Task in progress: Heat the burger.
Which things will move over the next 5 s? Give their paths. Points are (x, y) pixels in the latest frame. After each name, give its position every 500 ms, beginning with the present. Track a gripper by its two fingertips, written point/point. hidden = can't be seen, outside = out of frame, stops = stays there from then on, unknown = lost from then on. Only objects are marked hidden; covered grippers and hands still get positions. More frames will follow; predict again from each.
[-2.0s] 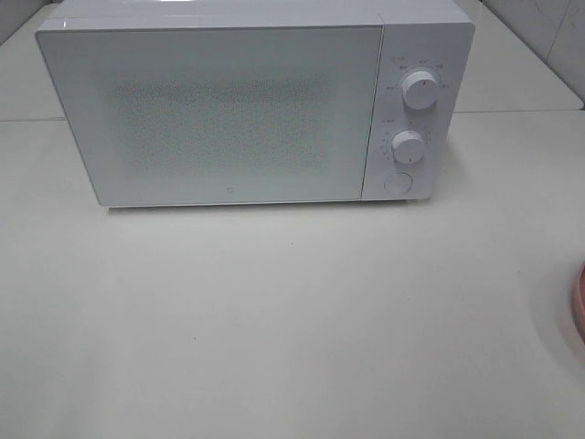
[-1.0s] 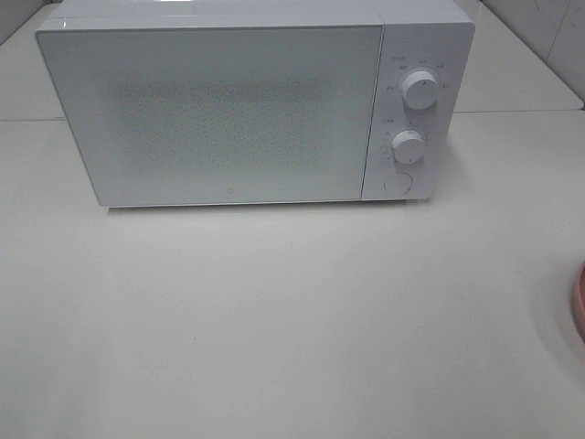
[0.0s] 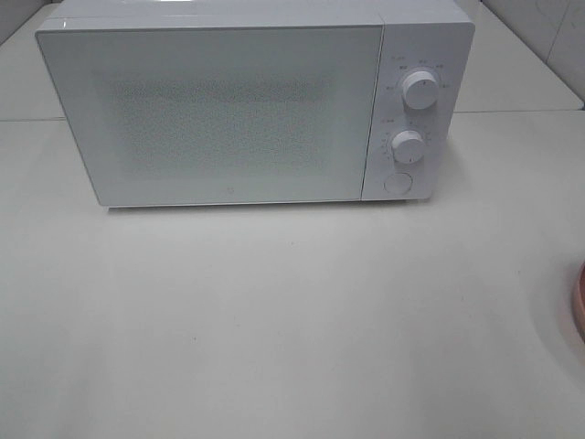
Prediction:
black robot gripper: outside outside outside (489, 137)/(499, 137) (439, 156)/(450, 156) (416, 199)/(426, 200) (435, 207)/(439, 213) (439, 196)/(441, 204) (449, 193)/(451, 200) (436, 189)/(437, 196) (417, 185)/(418, 191)

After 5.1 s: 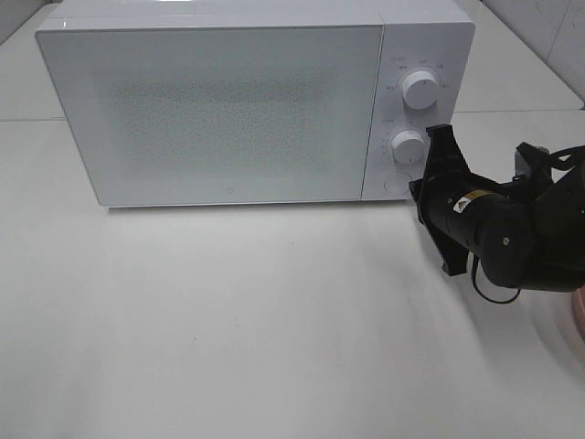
white microwave door: (219, 116) (219, 116) (219, 116) (219, 116) (207, 137) (187, 171) (145, 197) (131, 201) stops
black robot gripper: (413, 184)/(414, 190) (406, 183)/(407, 189) (400, 181)/(401, 188) (396, 179)/(397, 186) (394, 179)/(395, 185) (393, 179)/(394, 186) (394, 178)/(395, 184) (407, 182)/(409, 188) (416, 199)/(419, 205) (421, 203)/(426, 209) (431, 251)/(455, 252)

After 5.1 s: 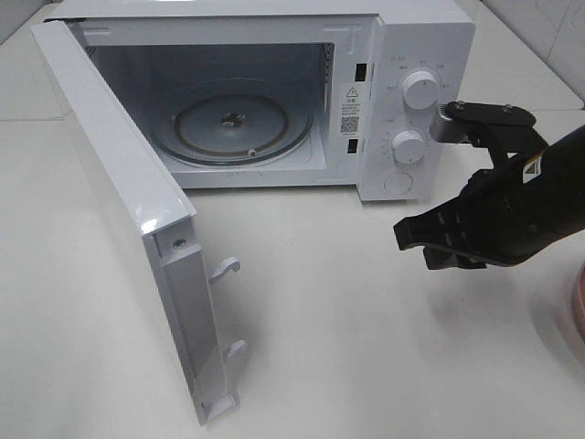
black robot gripper: (433, 263)/(463, 263) (552, 310)/(565, 287) (578, 311)/(583, 285) (565, 318)/(583, 290) (551, 333)/(583, 302) (543, 359)/(583, 323) (540, 354)/(583, 322) (564, 345)/(583, 321) (583, 338)/(583, 323) (583, 334)/(583, 323) (578, 334)/(583, 323)

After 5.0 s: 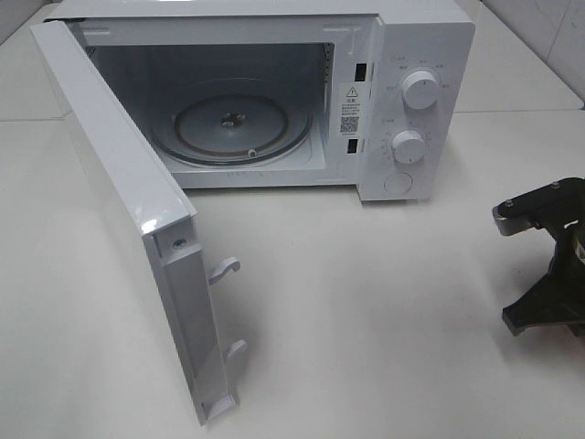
pink plate: hidden hidden hidden hidden hidden (561, 206) (528, 229) (473, 233) (419, 226) (381, 210) (347, 195)
burger: hidden hidden hidden hidden hidden (563, 167) (519, 186) (443, 192) (380, 187) (341, 175) (307, 163)
black robot gripper: (578, 334)/(583, 323) (577, 307)/(583, 298) (583, 274)/(583, 265) (583, 264)/(583, 254) (583, 249)/(583, 236) (576, 245)/(577, 230) (552, 258)/(556, 240) (505, 258)/(507, 238) (459, 244)/(462, 224) (431, 228)/(434, 208) (408, 211)/(411, 193)

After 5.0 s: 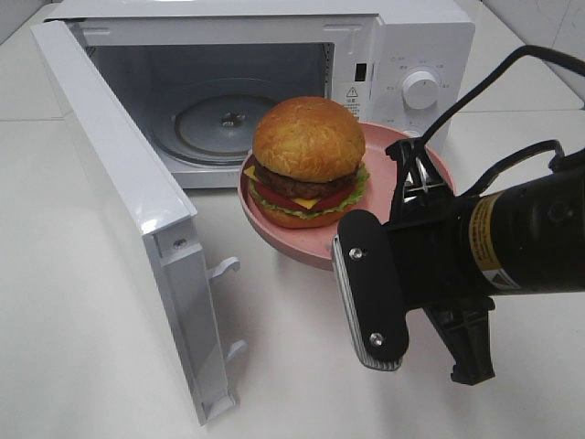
pink plate: (347, 195) (330, 190) (311, 194) (294, 194) (279, 174) (268, 163) (257, 156) (247, 148) (239, 134) (232, 127) (222, 117)
burger: (307, 163) (292, 160) (276, 165) (261, 167) (249, 147) (241, 139) (232, 135) (221, 129) (214, 116) (208, 110) (197, 100)
black robot gripper: (408, 211)/(411, 193) (397, 204)/(401, 186) (383, 204)/(388, 188) (361, 203)/(366, 187) (344, 181)/(348, 166) (327, 169)/(331, 154) (312, 159)/(316, 144) (298, 149)/(301, 135) (282, 136)/(285, 123) (269, 130)/(273, 117) (254, 120)/(257, 108)

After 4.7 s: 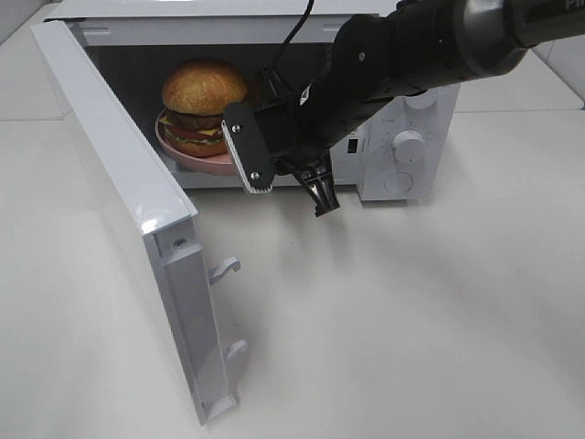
pink plate: (229, 124) (218, 112) (224, 114) (229, 115) stops
burger: (204, 108) (193, 95) (198, 96) stops
black robot gripper: (264, 128)/(268, 115) (247, 115)/(250, 103) (248, 121)/(251, 106) (251, 132)/(254, 106) (265, 160)/(265, 99) (278, 187)/(276, 91) (300, 187)/(315, 114) (322, 187)/(354, 136) (369, 212)/(415, 181) (433, 254)/(490, 242) (509, 289)/(568, 291)

